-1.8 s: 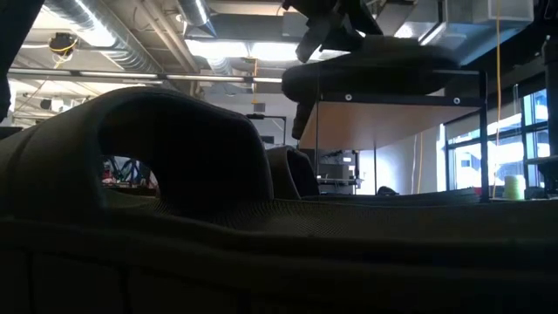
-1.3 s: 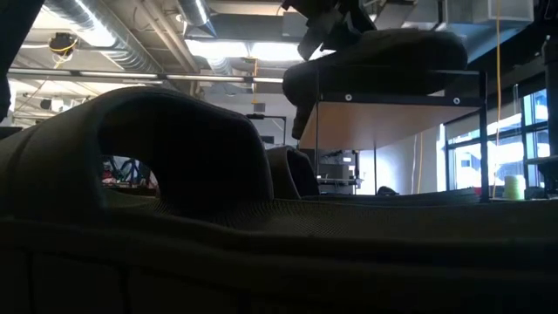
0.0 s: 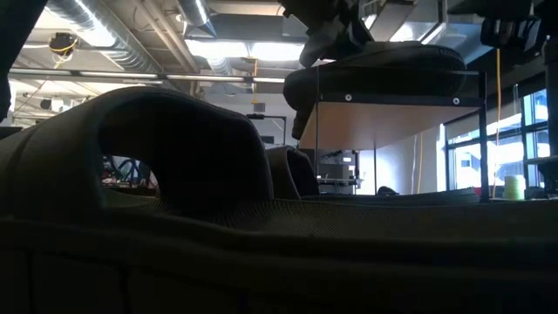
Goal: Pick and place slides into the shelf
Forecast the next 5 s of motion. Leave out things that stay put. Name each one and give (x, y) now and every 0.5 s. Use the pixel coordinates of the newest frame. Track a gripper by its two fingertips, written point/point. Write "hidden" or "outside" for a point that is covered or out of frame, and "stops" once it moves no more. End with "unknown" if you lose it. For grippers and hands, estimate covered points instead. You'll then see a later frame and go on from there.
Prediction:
black slide sandal: (376, 72) (373, 73) (370, 74) (367, 75) (360, 74) (366, 74) (381, 72) (385, 71) (388, 70) stops
robot's left gripper: (376, 50)/(373, 63) (375, 51)/(371, 64) (377, 48)/(373, 62) (379, 45)/(376, 58) (383, 40)/(379, 54) (384, 40)/(381, 53) (383, 41)/(380, 54) (375, 38)/(374, 50) outside outside (430, 16)/outside
robot's right gripper: outside/(453, 12) (437, 33)/(441, 58) (436, 53)/(443, 74) (431, 55)/(438, 75) (417, 45)/(425, 67) (389, 26)/(396, 46) (380, 40)/(387, 59) (390, 48)/(396, 67) (392, 52)/(398, 70) stops

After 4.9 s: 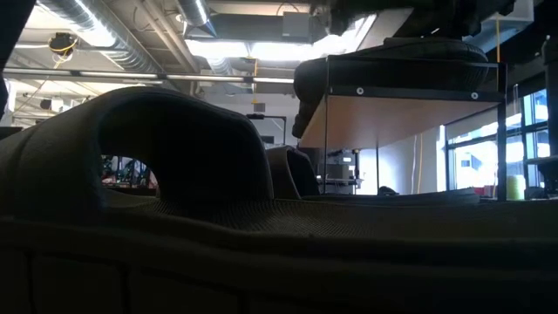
black slide sandal: (391, 69) (391, 70) (385, 78) (379, 84) (380, 86) (382, 86) (383, 86) (385, 86) (389, 85) (394, 85) (397, 85)
robot's left gripper: outside (410, 42)/(431, 21) (410, 65)/(430, 48) (404, 74)/(424, 59) (417, 58)/(435, 37) outside (270, 69)/(277, 65) (275, 99)/(282, 99) (295, 95)/(303, 92) (269, 97)/(276, 95) (276, 41)/(283, 29)
robot's right gripper: (392, 53)/(397, 70) (392, 53)/(397, 70) (386, 35)/(391, 53) (401, 49)/(406, 64) (412, 65)/(418, 78) (413, 66)/(418, 78) (413, 65)/(418, 78) (409, 6)/(411, 25) outside/(416, 16) outside/(423, 16) (479, 48)/(480, 59)

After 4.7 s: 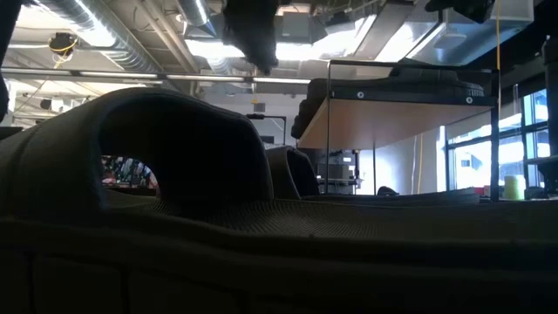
robot's left gripper: (270, 74)/(277, 68) (276, 33)/(284, 20) (280, 29)/(288, 15) (279, 29)/(288, 15) (279, 29)/(288, 15) (273, 19)/(279, 2) outside outside outside outside outside
robot's right gripper: outside/(430, 9) (499, 69)/(505, 75) (502, 99)/(508, 100) (488, 95)/(495, 98) (482, 93)/(489, 97) (489, 82)/(496, 87) outside/(441, 15) outside/(434, 7) outside/(436, 7) outside/(439, 16) (436, 7)/(434, 23)

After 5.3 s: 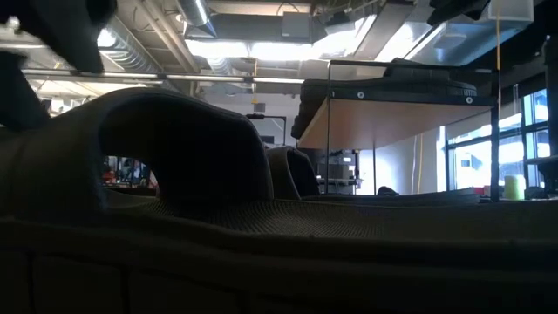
black slide sandal: (248, 225) (261, 226) (266, 227) (266, 227) (267, 227) (268, 227) (269, 227) (262, 226) (242, 225) (247, 223) (252, 221)
robot's left gripper: (53, 130)/(93, 73) (115, 151)/(150, 94) (132, 153)/(165, 97) (141, 154)/(174, 100) (149, 154)/(183, 102) (178, 158)/(209, 111) (148, 155)/(176, 101) (142, 163)/(172, 109) (115, 190)/(148, 133) (156, 168)/(190, 106) (166, 167)/(201, 107)
robot's right gripper: (436, 7)/(434, 23) (437, 5)/(436, 23) (438, 3)/(436, 21) outside outside/(512, 9) outside outside outside outside stops

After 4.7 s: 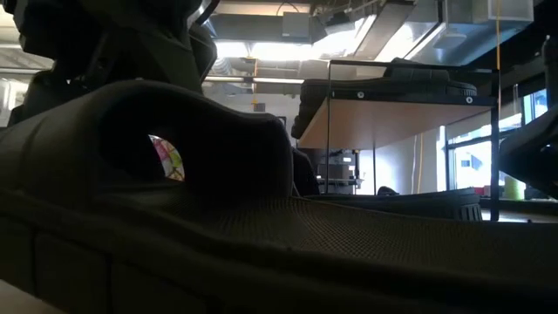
black slide sandal: (248, 222) (255, 221) (265, 220) (279, 208) (272, 84) (145, 22) (74, 54) (84, 114) (86, 160) (83, 184) (84, 190)
robot's left gripper: (162, 168)/(197, 107) (170, 166)/(205, 106) (174, 166)/(208, 108) (192, 138)/(194, 135) outside outside (97, 2)/(96, 1) (123, 57)/(123, 57) (108, 127)/(106, 125) (123, 162)/(120, 161) (131, 168)/(121, 161)

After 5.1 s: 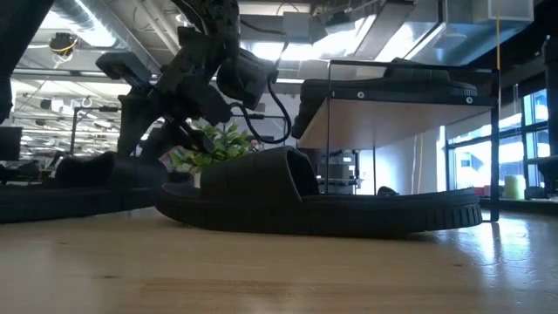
black slide sandal: (84, 192) (82, 193) (82, 193) (82, 193) (82, 193) (82, 193) (82, 193) (87, 192) (110, 188) (133, 183) (146, 181)
robot's left gripper: (136, 173)/(122, 163) (153, 144)/(137, 133) (187, 24)/(188, 2) outside outside outside outside outside outside (66, 191)/(75, 204) (108, 199)/(116, 208)

